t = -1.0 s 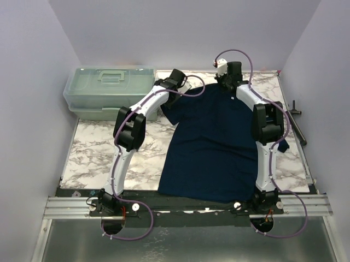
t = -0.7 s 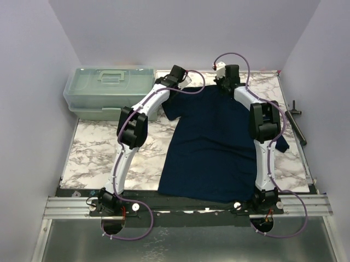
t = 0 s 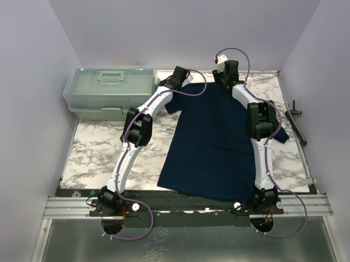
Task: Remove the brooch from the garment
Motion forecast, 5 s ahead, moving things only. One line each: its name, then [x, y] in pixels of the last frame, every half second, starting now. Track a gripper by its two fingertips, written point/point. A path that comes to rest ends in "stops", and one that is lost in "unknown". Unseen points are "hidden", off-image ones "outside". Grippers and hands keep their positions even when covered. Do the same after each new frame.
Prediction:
robot's left gripper: [160, 87]/[162, 89] [160, 78]/[169, 89] [170, 103]/[181, 114] [170, 113]/[181, 124] stops
robot's right gripper: [218, 82]/[225, 78] [228, 72]/[243, 67] [256, 108]/[270, 105] [264, 121]/[277, 119] [270, 122]/[282, 120] [272, 126]/[283, 124] [278, 129]/[287, 127] [289, 120]/[289, 120] [276, 125]/[281, 125] [277, 130]/[277, 130] [289, 125]/[289, 125]

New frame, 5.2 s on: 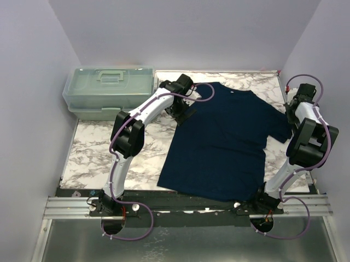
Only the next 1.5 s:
robot's left gripper: [170, 115]/[180, 125] [169, 115]/[179, 125] [162, 94]/[176, 102] [131, 88]/[149, 94]
robot's right gripper: [293, 123]/[296, 122] [297, 108]/[310, 106] [279, 89]/[298, 88] [259, 96]/[275, 96]

